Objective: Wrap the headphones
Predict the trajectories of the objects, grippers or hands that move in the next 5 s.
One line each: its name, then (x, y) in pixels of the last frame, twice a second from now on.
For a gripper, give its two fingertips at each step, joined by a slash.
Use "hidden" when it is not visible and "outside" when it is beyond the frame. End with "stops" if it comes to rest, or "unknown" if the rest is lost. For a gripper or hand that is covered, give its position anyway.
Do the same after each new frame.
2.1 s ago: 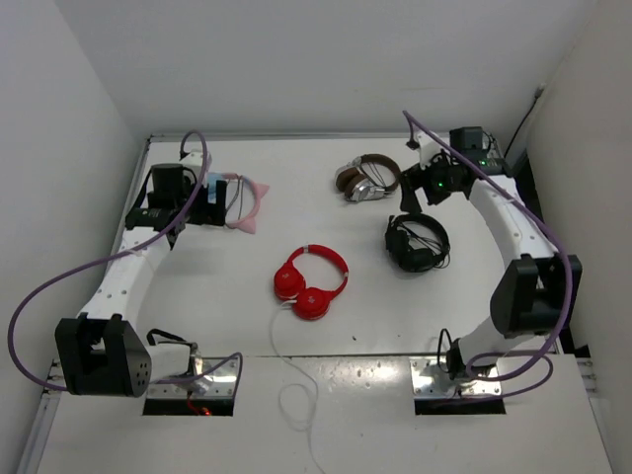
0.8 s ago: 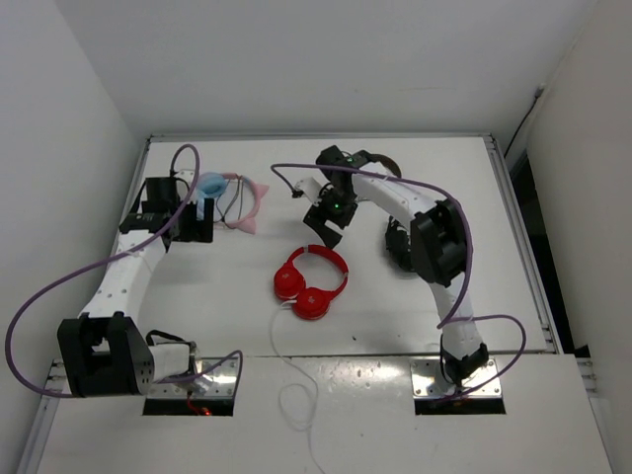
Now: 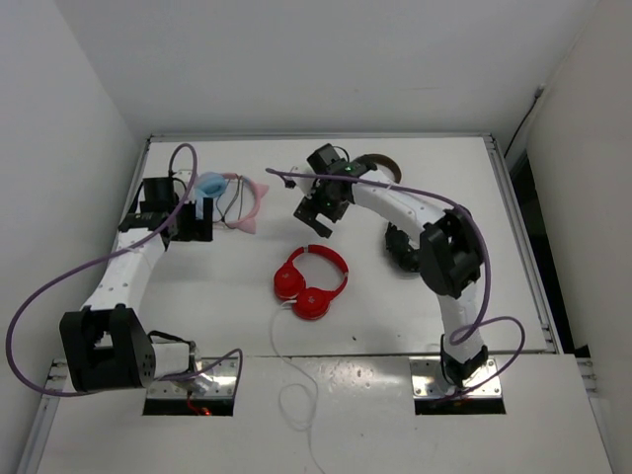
red headphones with white cable: (310, 282) (310, 282) (310, 282) (310, 282) (310, 282) (326, 237) (335, 212) (340, 203) (355, 191) (355, 189) (356, 195)
robot's left gripper: (176, 231)/(210, 233) (174, 233)/(209, 233) (175, 238)/(208, 238) (172, 237)/(206, 237) (173, 235)/(206, 238) (191, 213)/(222, 225) (237, 242)/(256, 266) (280, 286)/(287, 307) (297, 296)/(308, 312) (298, 295)/(311, 310) (303, 301)/(303, 301)
robot's right gripper: (322, 234)/(339, 206) (331, 252)/(341, 235) (331, 260)/(338, 248) (331, 263)/(336, 257) (335, 258)/(336, 257) (355, 214)/(357, 213) (373, 201)/(375, 201) (373, 198)/(375, 198) (391, 193)/(393, 193) stops

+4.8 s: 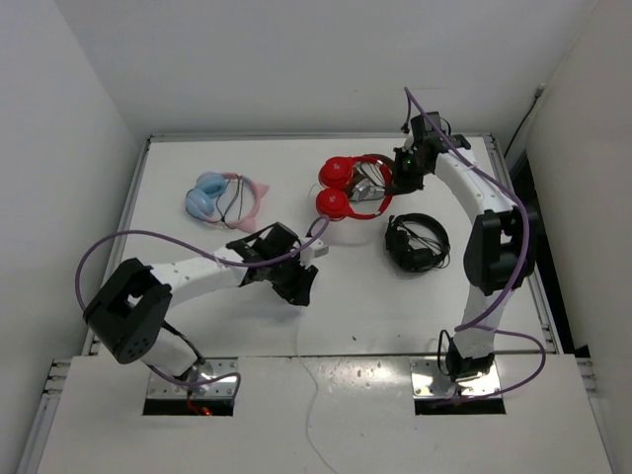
red headphones with white cable: (354, 189) (359, 205) (343, 232) (330, 252) (320, 264) (312, 261) (295, 250) (293, 213) (323, 166) (344, 171) (355, 193)
robot's left gripper: (302, 297)/(309, 304) (303, 259)/(303, 259) (283, 184)/(283, 184) (241, 141)/(241, 141) (238, 128)/(238, 128) (247, 120)/(247, 120) (269, 138)/(269, 138) (285, 162)/(285, 162) (302, 205)/(302, 205) (319, 224)/(319, 224) (318, 243)/(318, 243)
robot's right gripper: (388, 193)/(390, 194) (394, 204)/(395, 204) (373, 219)/(374, 219) (370, 237)/(371, 236) (362, 247)/(363, 246) (343, 244)/(344, 243) (320, 227)/(321, 226) (319, 188)/(320, 187) (368, 162)/(369, 162) (389, 180)/(391, 181) (392, 203)/(393, 204)

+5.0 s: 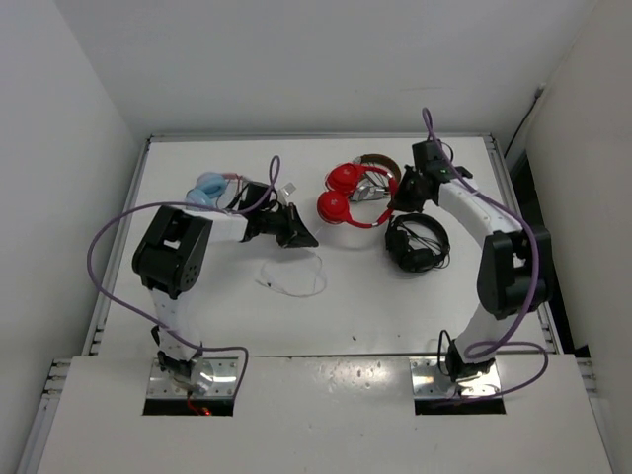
red headphones with white cable: (355, 195) (360, 191) (360, 189) (360, 189) (358, 191) (357, 192) (357, 192) (364, 190) (367, 193) (353, 204) (338, 227)
robot's left gripper: (318, 244)/(318, 244) (320, 256)/(321, 255) (314, 256)/(317, 255) (283, 237)/(287, 248) (268, 251)/(267, 265) (271, 256)/(266, 271) (277, 263)/(272, 273) (272, 267)/(272, 267) (295, 224)/(295, 224) (311, 168)/(311, 168) (317, 137)/(317, 137)
robot's right gripper: (392, 205)/(393, 206) (391, 206)/(393, 207) (392, 203)/(393, 204) (392, 204)/(393, 205) (390, 205)/(392, 206) (389, 206)/(391, 206) (389, 206)/(391, 206) (396, 205)/(398, 206) (401, 207)/(402, 208) (389, 209)/(390, 210) (374, 217)/(376, 217)

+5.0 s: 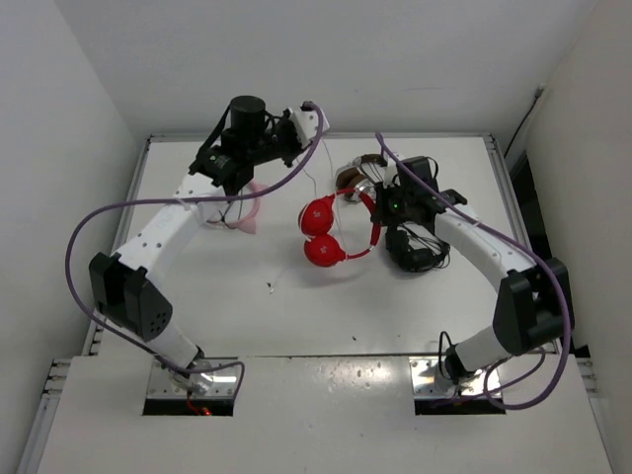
red headphones with white cable: (338, 227) (335, 225) (335, 229) (346, 231) (350, 212) (359, 207) (360, 206) (364, 205) stops
robot's left gripper: (317, 137)/(317, 137) (294, 149)/(294, 149) (313, 202)/(313, 202) (316, 256)/(316, 256) (335, 233)/(335, 233) (325, 230)/(330, 228) (311, 216)/(321, 216) (286, 207)/(301, 209) (282, 222)/(289, 232) (279, 260)/(283, 278) (287, 265)/(290, 280)
robot's right gripper: (373, 218)/(374, 217) (373, 211)/(374, 210) (365, 213)/(367, 212) (382, 225)/(384, 225) (388, 223)/(389, 224) (395, 219)/(396, 220) (395, 219)/(397, 219) (400, 218)/(401, 219) stops

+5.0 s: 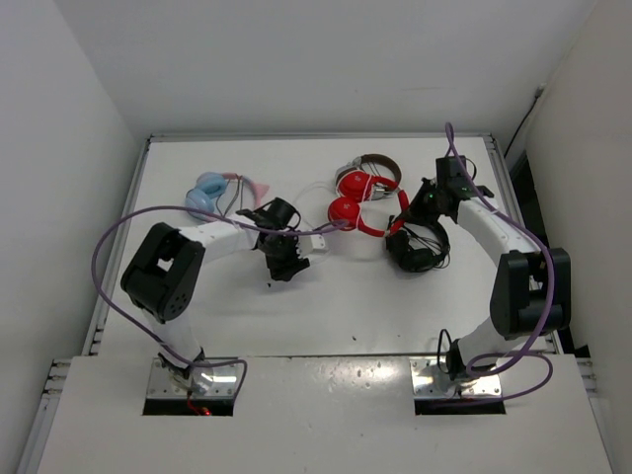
red headphones with white cable: (366, 202) (368, 202) (369, 202) (370, 202) (374, 189) (382, 182) (386, 179) (384, 182) (370, 193) (348, 219) (345, 236)
robot's left gripper: (287, 265)/(290, 280) (290, 263)/(292, 276) (290, 265)/(291, 277) (286, 278)/(286, 278) (289, 302)/(289, 302) (301, 311)/(301, 311) (310, 304)/(310, 304) (310, 289)/(310, 289) (320, 270)/(320, 270) (339, 219)/(339, 219) (333, 157)/(333, 157)
robot's right gripper: (401, 217)/(402, 218) (403, 217)/(404, 218) (404, 217)/(405, 218) (403, 217)/(405, 218) (408, 207)/(409, 209) (416, 202)/(417, 203) (418, 198)/(420, 199) (420, 198)/(422, 200) (404, 202)/(406, 202) (383, 212)/(385, 212) (380, 225)/(382, 225)

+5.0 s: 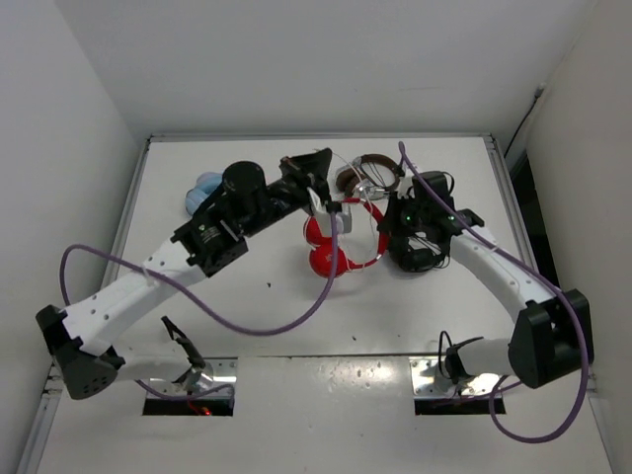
red headphones with white cable: (345, 237) (341, 241) (331, 241) (323, 209) (328, 185) (329, 167) (320, 165) (313, 171) (281, 191) (249, 234) (233, 263)
robot's left gripper: (331, 152)/(331, 152) (288, 104)/(288, 104) (282, 133)/(282, 133) (271, 163)/(271, 163) (277, 205)/(277, 205) (285, 213)/(285, 213) (302, 221)/(302, 221) (298, 210)/(298, 210) (274, 216)/(274, 216) (241, 249)/(241, 249) (230, 274)/(230, 274)
robot's right gripper: (379, 227)/(381, 226) (378, 230)/(380, 229) (365, 231)/(367, 231) (360, 203)/(362, 203) (366, 188)/(367, 189) (369, 178)/(370, 179) (358, 178)/(359, 179) (348, 183)/(350, 184) (317, 198)/(318, 199) (284, 235)/(285, 235) (263, 254)/(264, 253)

